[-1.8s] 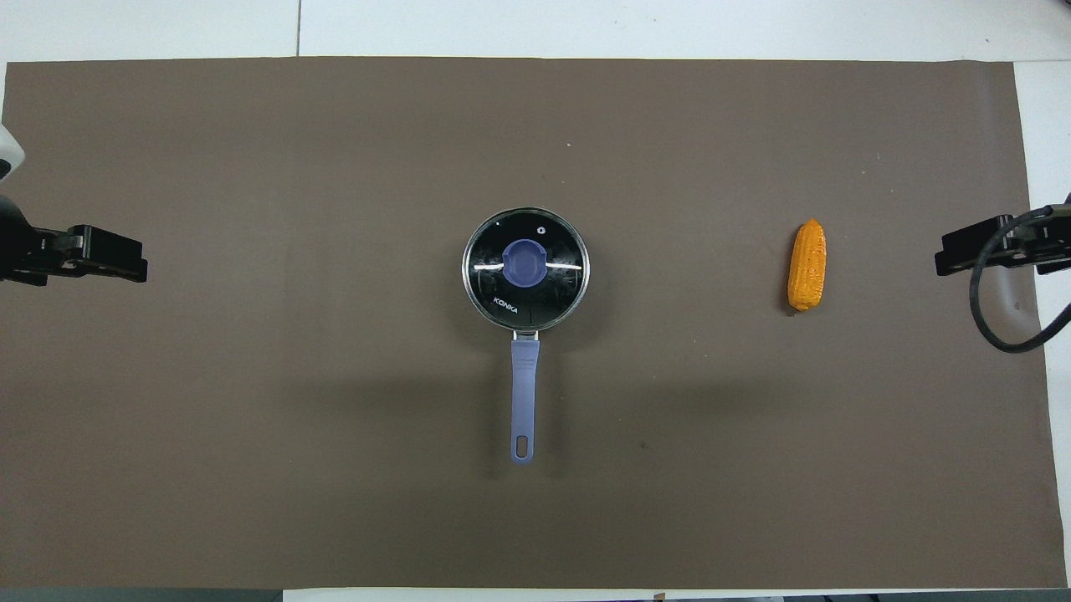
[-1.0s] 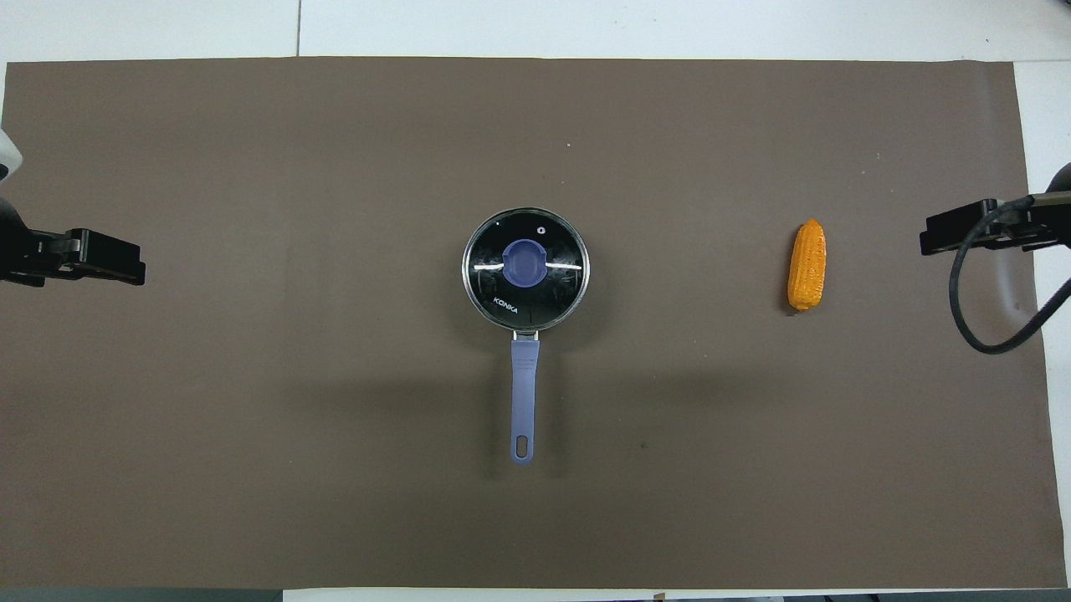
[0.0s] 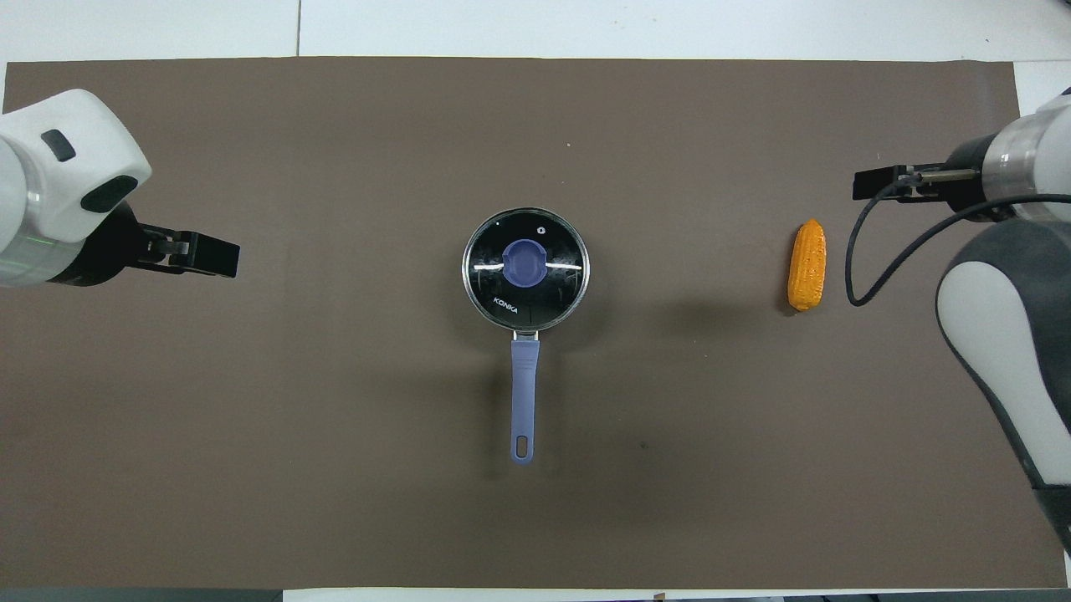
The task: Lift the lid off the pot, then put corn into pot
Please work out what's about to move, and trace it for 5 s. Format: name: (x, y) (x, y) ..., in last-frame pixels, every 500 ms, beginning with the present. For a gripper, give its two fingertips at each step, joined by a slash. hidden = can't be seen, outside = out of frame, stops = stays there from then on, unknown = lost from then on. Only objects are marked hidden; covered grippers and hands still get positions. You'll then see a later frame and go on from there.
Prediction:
yellow corn cob: (807, 266) (807, 266) (807, 266) (807, 266) (806, 264) (813, 249) (837, 221) (839, 223) (833, 222) (811, 211) (776, 199)
robot's left gripper: (221, 262)/(128, 253) (317, 263)/(231, 250) (436, 248)/(358, 241) (505, 228)/(433, 233) (545, 248)/(477, 252) (548, 251)/(481, 255) (556, 255)/(489, 258) (565, 265)/(499, 266) (564, 266)/(499, 268) (546, 271)/(505, 272) (538, 271)/(502, 271)
robot's right gripper: (940, 189)/(860, 190) (863, 211)/(794, 210) (833, 255)/(772, 254) (832, 272)/(776, 272) (819, 273)/(782, 272) (820, 257)/(793, 257) (853, 230)/(822, 232) (852, 232)/(822, 234) (847, 232)/(817, 234) (809, 220)/(779, 221) (791, 209)/(760, 209)

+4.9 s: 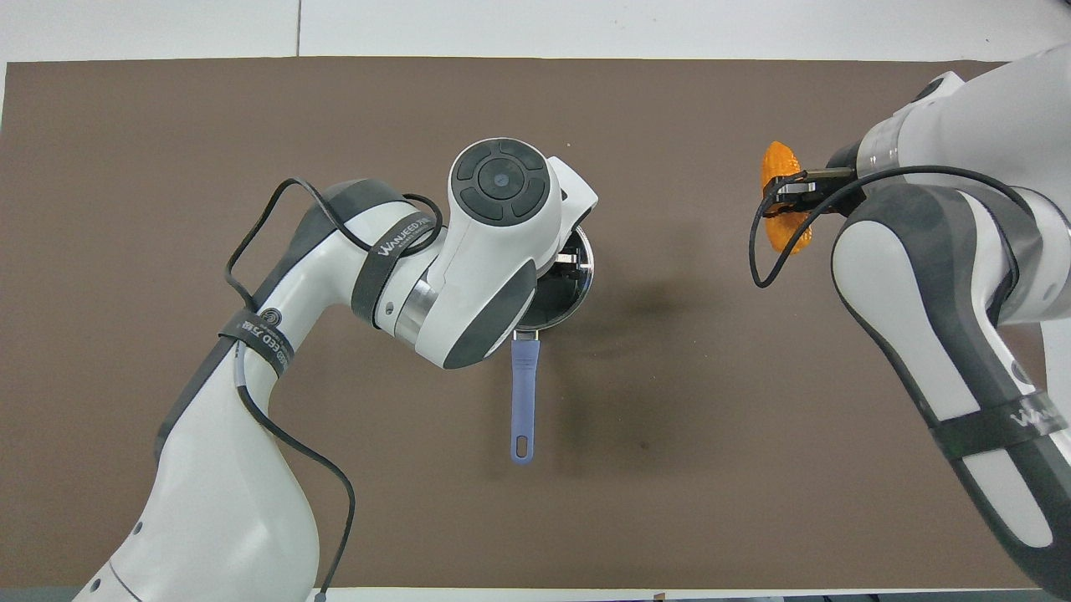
glass lid with blue knob: (529, 264) (468, 244) (401, 222) (276, 210) (252, 239) (250, 271) stops
yellow corn cob: (785, 197) (728, 209) (669, 221) (555, 241) (527, 236) (522, 226) (522, 228) (521, 241) (522, 263) stops
robot's left gripper: (539, 270)/(503, 271) (507, 263)/(470, 262) (405, 225)/(367, 223) (271, 213)/(235, 209) (235, 255)/(202, 250) (251, 277)/(218, 271) (263, 278)/(205, 268) (257, 269)/(197, 259) (211, 235)/(140, 222) (153, 250)/(68, 236) (137, 277)/(48, 267)
robot's right gripper: (797, 209)/(766, 209) (765, 212)/(734, 212) (680, 233)/(648, 231) (568, 252)/(535, 252) (528, 247)/(498, 247) (534, 235)/(506, 233) (533, 239)/(504, 237) (533, 248)/(504, 245) (535, 273)/(507, 270) (546, 272)/(505, 267) (589, 241)/(524, 234)

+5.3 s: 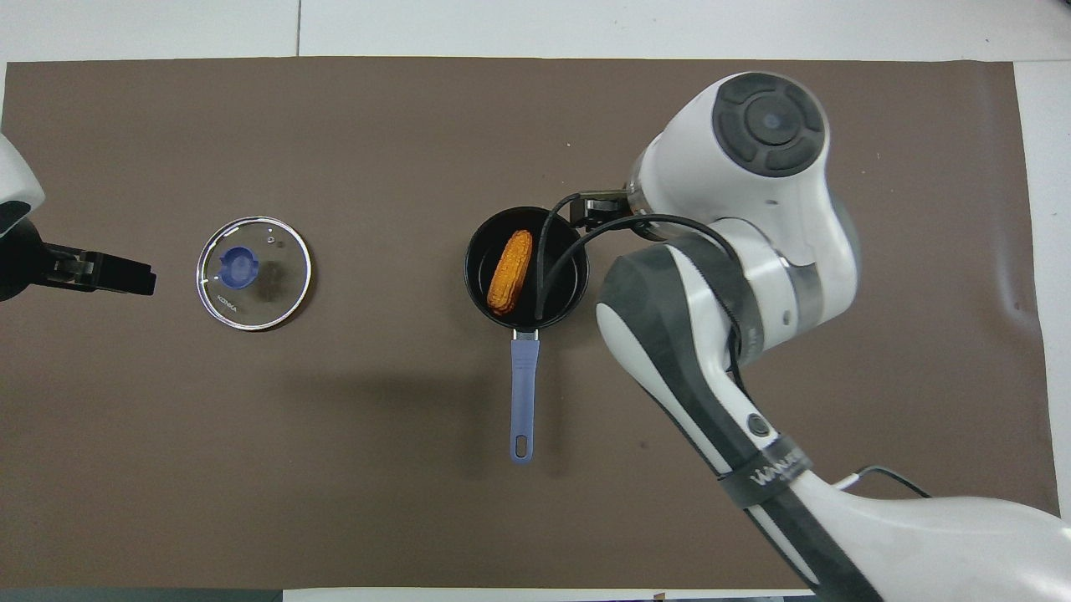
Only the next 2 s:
robot's right gripper: (666, 225)/(595, 223) (817, 246)/(734, 245) (983, 279)/(887, 280) stops

